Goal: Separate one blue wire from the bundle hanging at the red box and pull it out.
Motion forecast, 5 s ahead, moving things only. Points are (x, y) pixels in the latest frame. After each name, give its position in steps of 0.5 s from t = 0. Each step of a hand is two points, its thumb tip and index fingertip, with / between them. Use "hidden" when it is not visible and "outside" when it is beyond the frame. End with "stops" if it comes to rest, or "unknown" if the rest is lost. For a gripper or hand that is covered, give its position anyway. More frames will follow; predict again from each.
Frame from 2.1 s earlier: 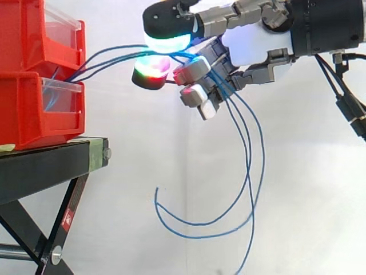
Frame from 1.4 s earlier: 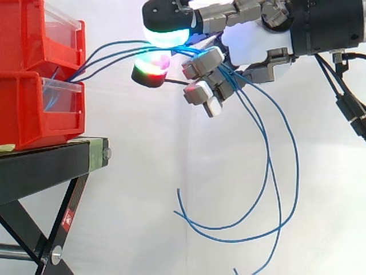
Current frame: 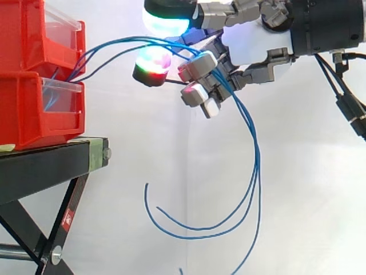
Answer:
blue wire: (254, 132) (254, 133) (251, 132) (253, 132) (256, 132) (260, 132) (259, 132) (256, 132) (256, 132) (259, 132) (262, 132)
five-fingered robot hand: (160, 30)/(156, 54) (160, 40)/(156, 56) (162, 46)/(154, 60) (166, 55)/(153, 60) (166, 50)/(153, 60) (160, 40)/(154, 59) (159, 40)/(156, 58) (160, 43)/(155, 58) (162, 48)/(153, 59) (163, 47)/(153, 59) (160, 36)/(153, 59)

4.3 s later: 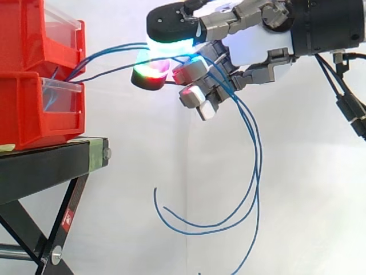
blue wire: (258, 132) (260, 132) (260, 132) (254, 132) (254, 133) (253, 133) (248, 133) (244, 133) (249, 134) (248, 134) (251, 135)
blue wire: (239, 106) (241, 106) (242, 106) (239, 106) (236, 107) (231, 108) (226, 109) (223, 109) (224, 109) stops
blue wire with tape tag: (255, 137) (257, 137) (259, 138) (254, 138) (250, 140) (208, 170) (178, 190) (173, 190) stops
five-fingered robot hand: (164, 52)/(153, 60) (161, 41)/(153, 59) (159, 37)/(153, 59) (159, 42)/(153, 59) (161, 49)/(153, 60) (165, 60)/(151, 61) (166, 57)/(150, 61) (164, 42)/(149, 61) (161, 40)/(150, 62) (161, 45)/(150, 62) (161, 47)/(150, 61)

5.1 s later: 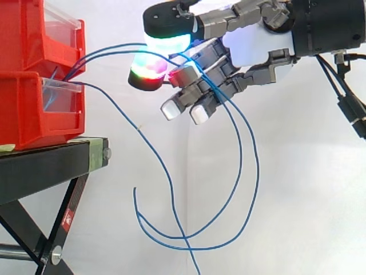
blue wire: (252, 135) (248, 135) (242, 138) (240, 140) (240, 137) (247, 137) (259, 137) (260, 136) (250, 136) (242, 140) (237, 142)
blue wire: (227, 109) (227, 109) (224, 110) (222, 111) (222, 111) (225, 111) (229, 111) (228, 111) (222, 113) (215, 115) (216, 119)
five-fingered robot hand: (161, 48)/(150, 61) (161, 49)/(150, 61) (163, 56)/(149, 61) (167, 63)/(149, 61) (166, 52)/(149, 61) (164, 42)/(151, 61) (163, 41)/(154, 60) (161, 42)/(155, 60) (162, 46)/(155, 60) (164, 54)/(153, 60) (166, 58)/(151, 61)

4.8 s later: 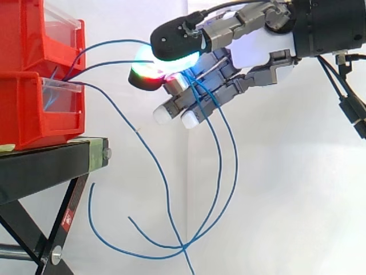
blue wire: (233, 140) (243, 144) (247, 142) (249, 139) (243, 137) (238, 134) (235, 133) (234, 133) (236, 133) (237, 137) (244, 154)
blue wire: (206, 119) (229, 119) (232, 118) (229, 123) (206, 152) (183, 180) (150, 192) (158, 192) (157, 192) stops
blue wire with tape tag: (167, 190) (161, 190) (162, 190) (162, 190) (160, 190) (157, 190) (146, 192) (150, 192) stops
five-fingered robot hand: (167, 65)/(150, 61) (164, 46)/(152, 61) (163, 45)/(153, 60) (162, 43)/(155, 58) (161, 41)/(153, 53) (160, 38)/(152, 49) (160, 38)/(151, 48) (161, 39)/(152, 49) (161, 39)/(152, 49) (163, 42)/(153, 53) (172, 60)/(162, 70)

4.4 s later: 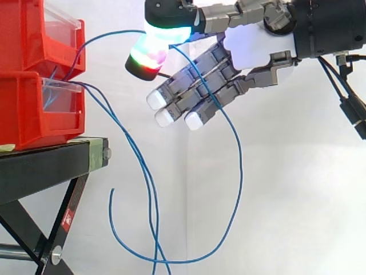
blue wire: (236, 133) (242, 151) (249, 168) (256, 186) (260, 199) (264, 213) (267, 223) (261, 222) (256, 221) stops
five-fingered robot hand: (161, 39)/(152, 49) (170, 56)/(160, 66) (179, 73)/(168, 84) (188, 91)/(177, 101) (205, 127)/(192, 135) (222, 163)/(208, 170) (235, 189)/(219, 196) (228, 180)/(212, 186) (222, 170)/(205, 176) stops

